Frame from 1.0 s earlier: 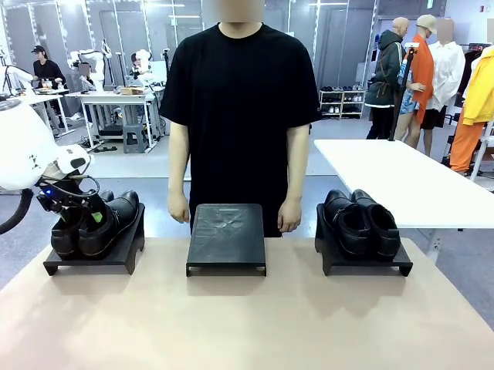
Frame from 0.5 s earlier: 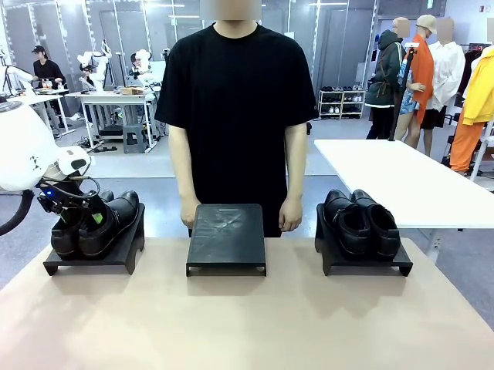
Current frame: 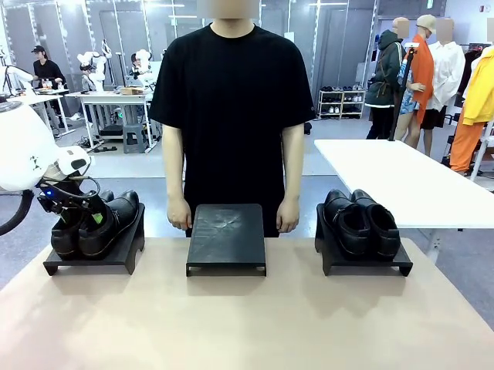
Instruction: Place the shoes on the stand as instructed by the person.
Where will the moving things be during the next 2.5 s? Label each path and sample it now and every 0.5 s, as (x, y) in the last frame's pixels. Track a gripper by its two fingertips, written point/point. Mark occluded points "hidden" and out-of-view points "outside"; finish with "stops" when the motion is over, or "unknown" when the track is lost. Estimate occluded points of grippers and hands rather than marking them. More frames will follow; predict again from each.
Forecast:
robot's left gripper: (99, 221)/(69, 220) (88, 209)/(59, 211) outside outside outside outside

